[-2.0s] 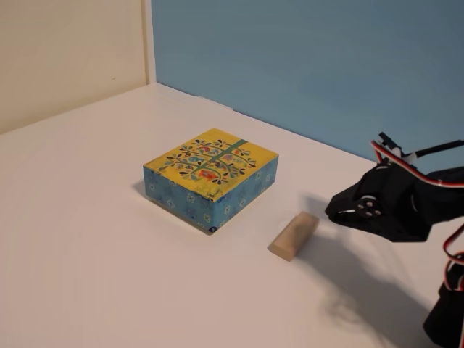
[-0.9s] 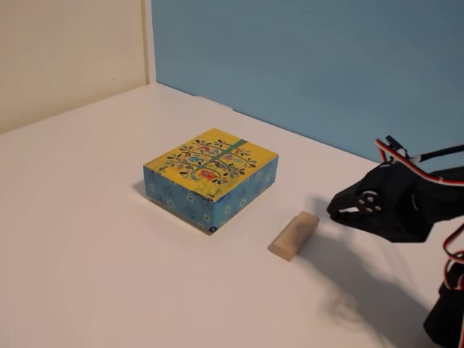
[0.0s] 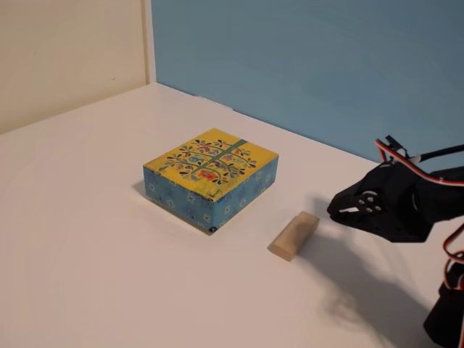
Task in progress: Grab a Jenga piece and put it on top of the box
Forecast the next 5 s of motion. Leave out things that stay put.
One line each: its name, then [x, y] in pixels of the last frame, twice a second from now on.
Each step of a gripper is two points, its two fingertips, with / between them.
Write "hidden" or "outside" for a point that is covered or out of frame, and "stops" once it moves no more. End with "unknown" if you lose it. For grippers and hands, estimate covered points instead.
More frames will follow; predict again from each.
wooden Jenga block: [294, 236] [294, 236] [294, 236] [294, 236] [294, 236] [294, 236] [294, 236] [294, 235] [297, 233] [299, 195] [295, 156]
gripper: [331, 215]/[331, 215] [332, 215]/[326, 206] [336, 207]/[324, 186] [348, 198]/[331, 175] [341, 198]/[316, 178] [333, 218]/[297, 204] [315, 232]/[279, 224] [312, 245]/[280, 238] [305, 238]/[291, 234] [306, 227]/[291, 223] [304, 160]/[291, 150]

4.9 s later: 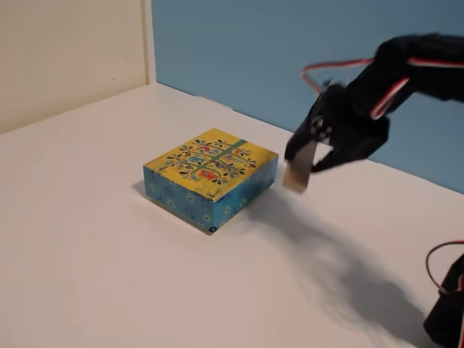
wooden Jenga block: [300, 165] [273, 118] [233, 124] [216, 153] [213, 159] stops
gripper: [305, 173]/[292, 165] [281, 121]/[268, 109] [237, 124]/[223, 113] [223, 159]/[209, 151] [220, 166]/[207, 159] [224, 160]/[199, 147] [236, 134]/[233, 132] [262, 113]/[262, 113] [292, 162]/[292, 162] [315, 200]/[315, 200] [324, 219]/[324, 219]

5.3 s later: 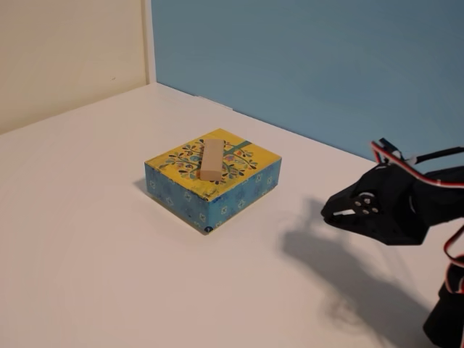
gripper: [325, 218]/[325, 218] [326, 218]/[325, 216] [326, 218]/[326, 218] [328, 218]/[328, 218] [330, 217]/[330, 217] [336, 220]/[336, 220] [346, 240]/[346, 240] [363, 258]/[363, 258] stops

